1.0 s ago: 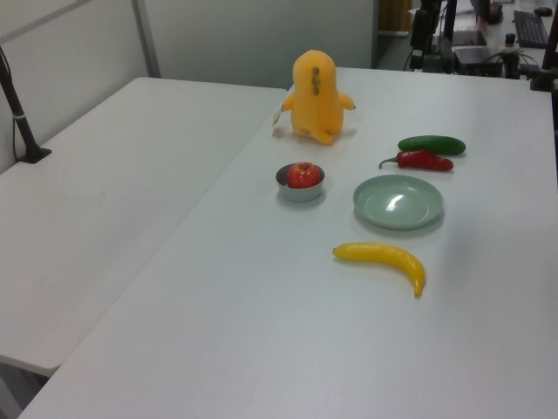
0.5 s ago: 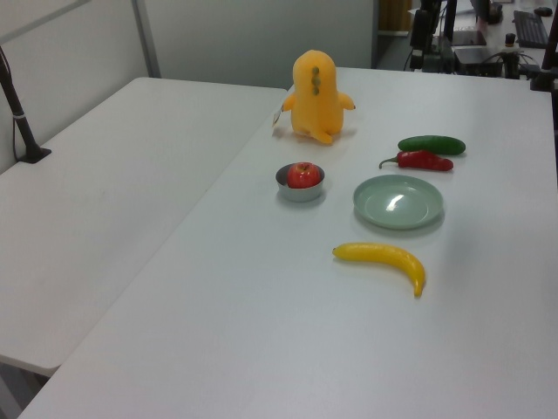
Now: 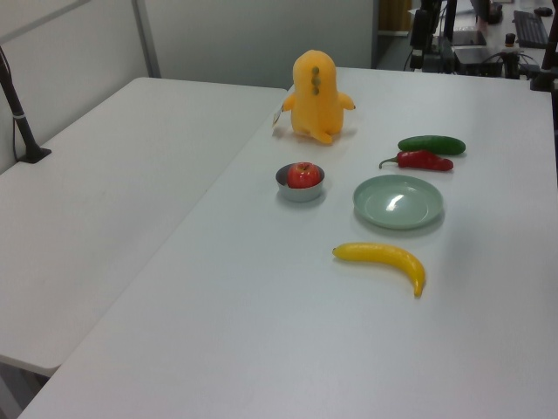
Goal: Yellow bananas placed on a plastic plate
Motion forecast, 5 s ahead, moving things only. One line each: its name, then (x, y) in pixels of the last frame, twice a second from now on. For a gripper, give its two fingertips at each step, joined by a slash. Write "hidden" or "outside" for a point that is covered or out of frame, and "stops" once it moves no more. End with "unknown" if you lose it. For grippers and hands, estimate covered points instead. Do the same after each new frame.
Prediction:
yellow banana: (386, 258) (386, 258) (386, 258) (386, 258) (386, 258) (386, 258) (386, 258) (386, 258) (387, 258) (379, 248) (373, 205)
gripper: (424, 55)/(415, 68) (424, 55)/(417, 68) (424, 80)/(425, 95) (436, 121)/(436, 141) (418, 168)/(414, 188) (398, 211)/(390, 232) (391, 232)/(383, 255) (390, 239)/(383, 262) (388, 253)/(385, 261) (381, 244)/(378, 252) (375, 200)/(372, 207)

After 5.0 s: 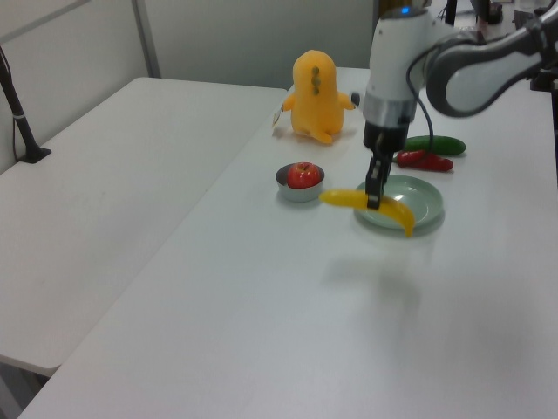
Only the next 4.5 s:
yellow banana: (373, 205) (383, 165) (394, 169) (398, 182) (396, 191) stops
gripper: (375, 200)/(372, 208) (384, 160)/(383, 167) (396, 162)/(394, 169) (403, 181)/(401, 187) (397, 187)/(395, 194) (400, 177)/(395, 195) (404, 134)/(393, 152) (421, 75)/(405, 91) (443, 53)/(427, 67) (437, 45)/(423, 56)

